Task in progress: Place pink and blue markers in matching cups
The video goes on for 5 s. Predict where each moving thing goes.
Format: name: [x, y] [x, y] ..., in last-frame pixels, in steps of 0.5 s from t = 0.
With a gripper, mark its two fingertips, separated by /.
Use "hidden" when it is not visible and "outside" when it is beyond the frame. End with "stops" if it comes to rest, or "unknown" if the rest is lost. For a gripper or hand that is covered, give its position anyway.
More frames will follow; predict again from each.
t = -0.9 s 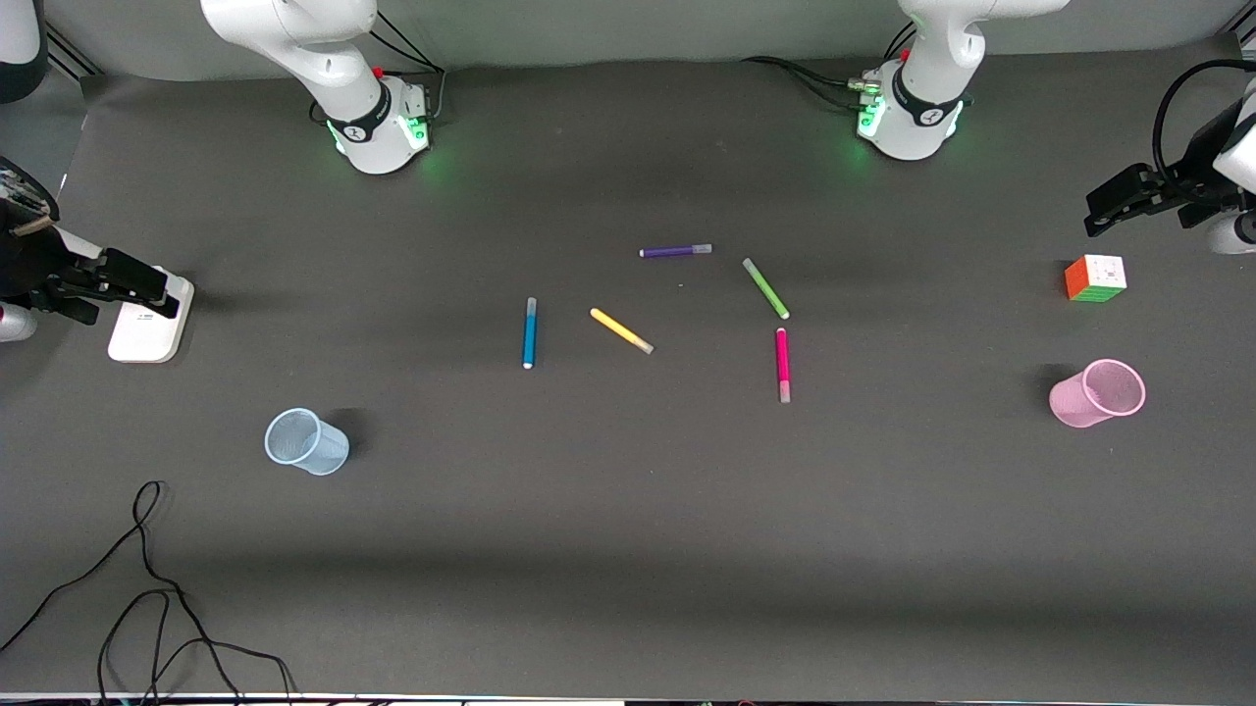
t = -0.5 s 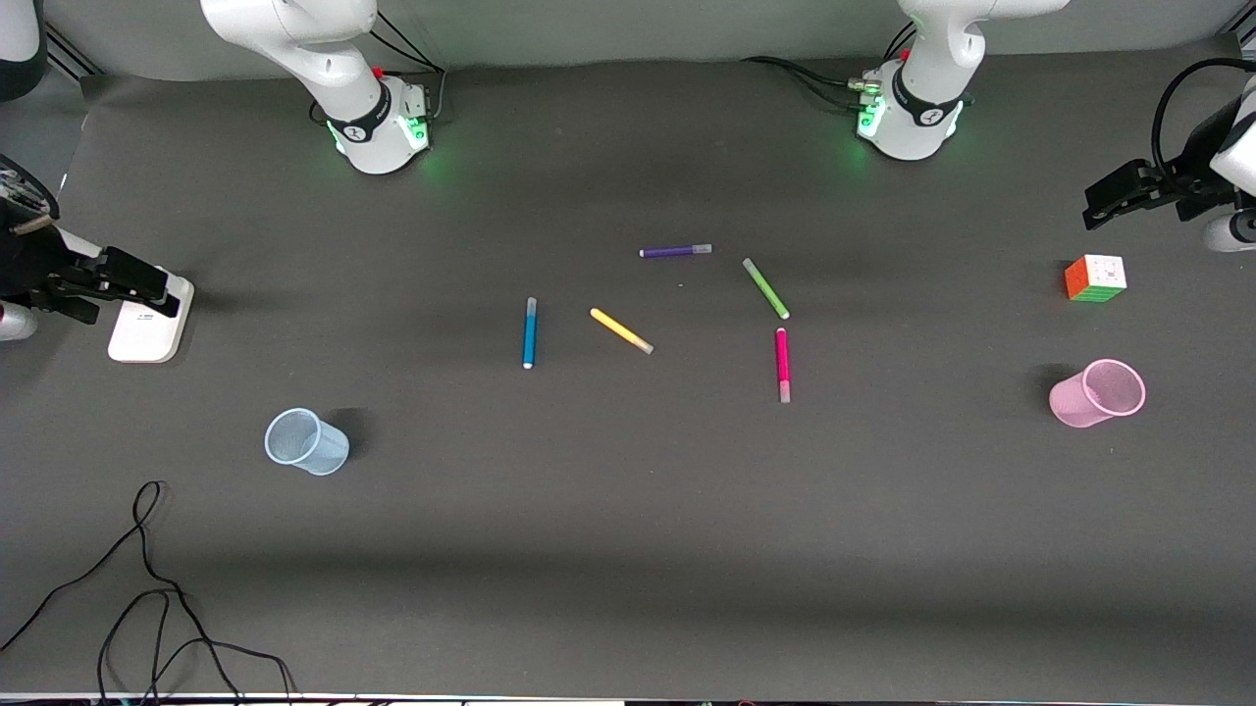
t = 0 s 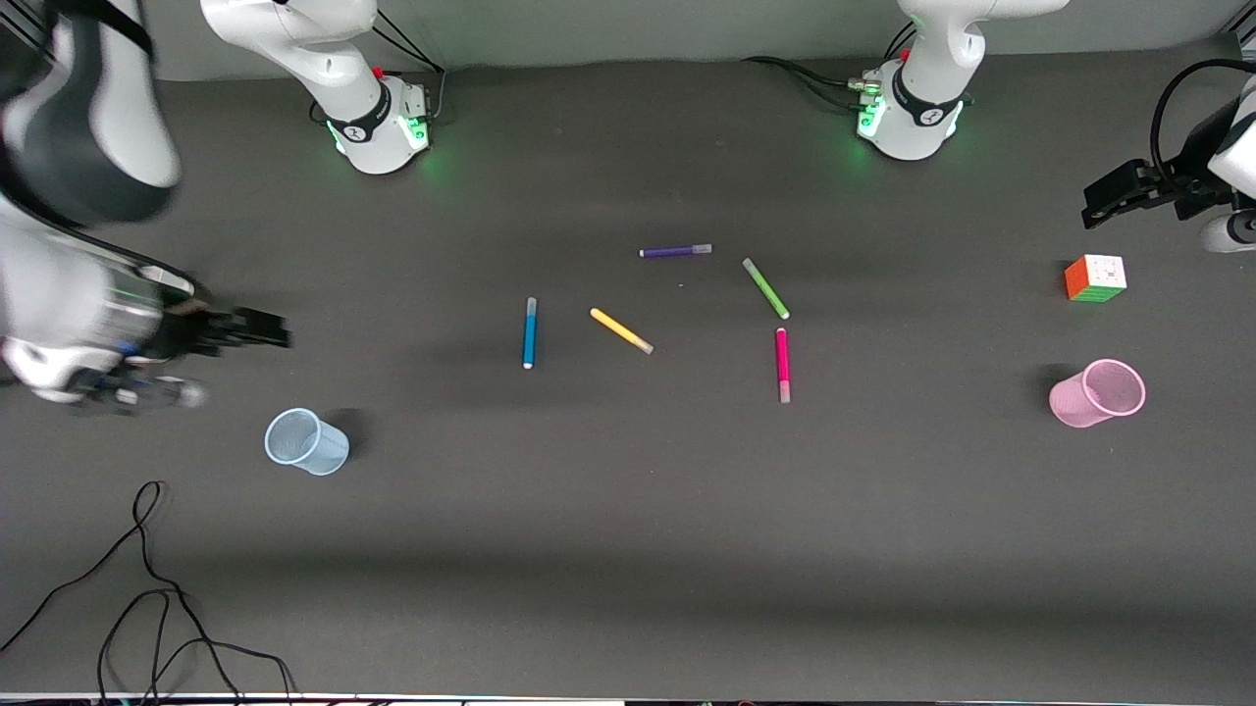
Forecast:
pink marker: [783, 365] [783, 365] [783, 365] [783, 365] hidden hidden hidden hidden hidden [1071, 324] [1134, 318]
robot's left gripper: [1089, 221]/[1175, 213] [1026, 231]/[1104, 230] [887, 297]/[954, 299] [804, 333]/[861, 335] [770, 356]/[820, 358] [759, 361]/[795, 362] [772, 364]/[781, 364] [803, 358]/[814, 359] [908, 357]/[919, 360] [1027, 335]/[1038, 340] [1131, 312]/[1143, 318]
robot's right gripper: [223, 348]/[287, 340] [381, 362]/[442, 355] [461, 381]/[516, 380] [493, 366]/[542, 368] [504, 358]/[540, 359] [517, 361]/[535, 361] [521, 361]/[530, 361] [505, 374]/[515, 375] [335, 444]/[348, 443] [247, 472]/[261, 470] [257, 470]/[271, 468]

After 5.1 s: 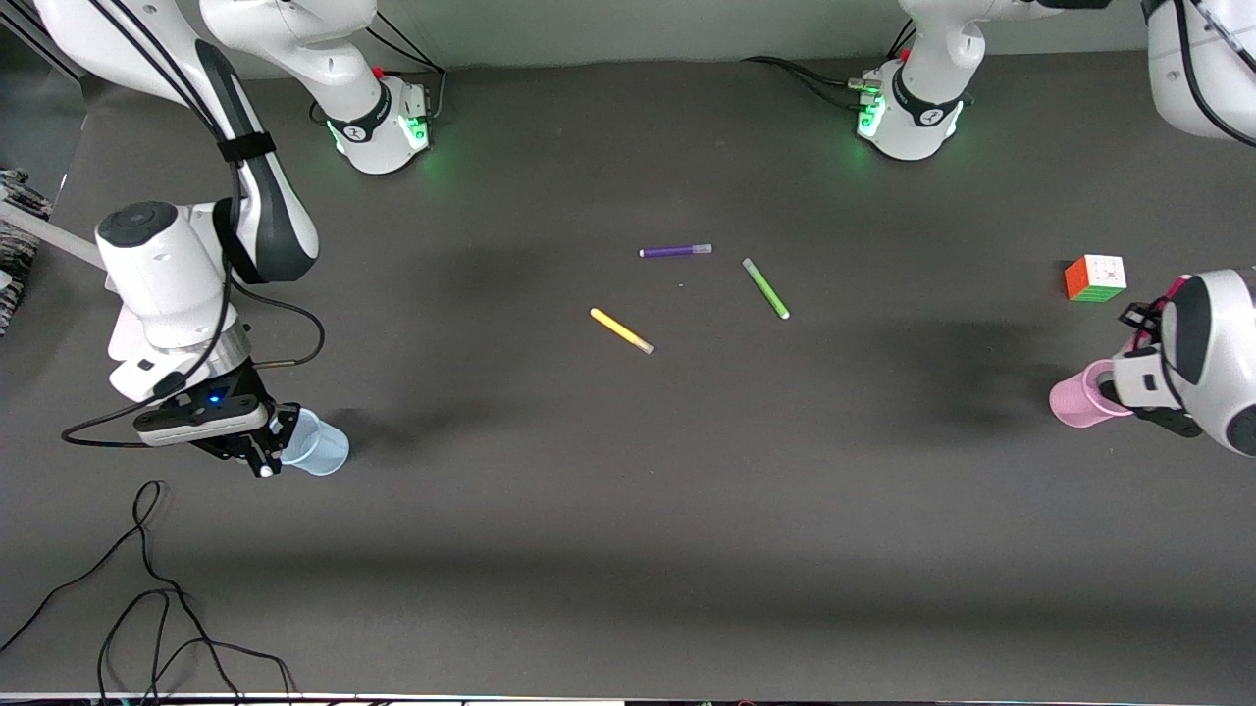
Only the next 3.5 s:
pink marker: [1154, 316] [1159, 340] [1133, 365] [1111, 382] stops
robot's left gripper: [1149, 311]/[1160, 317] [1152, 341]/[1163, 347] [1142, 359]/[1153, 365] [1127, 363]/[1145, 373] [1112, 363]/[1170, 395] [1110, 347]/[1184, 372] [1029, 326]/[1108, 338] [1003, 263]/[1082, 267]
robot's right gripper: [262, 473]/[275, 471] [266, 478]/[278, 475] [267, 475]/[281, 472] [242, 474]/[302, 461] [218, 461]/[287, 447] [208, 404]/[275, 394] [168, 337]/[239, 327] [134, 305]/[207, 295]

